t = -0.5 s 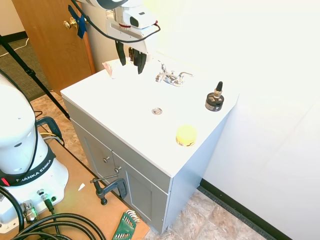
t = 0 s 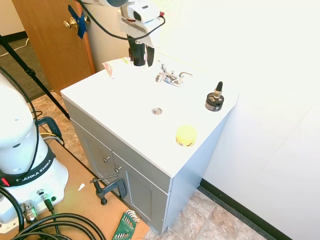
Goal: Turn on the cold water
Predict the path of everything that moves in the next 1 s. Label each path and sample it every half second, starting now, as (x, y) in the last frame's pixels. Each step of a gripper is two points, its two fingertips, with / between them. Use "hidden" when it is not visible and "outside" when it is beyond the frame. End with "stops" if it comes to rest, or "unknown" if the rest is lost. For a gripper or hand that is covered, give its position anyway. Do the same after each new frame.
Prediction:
gripper: (147, 64)/(133, 56) (181, 64)/(172, 57) (196, 75)/(188, 67)

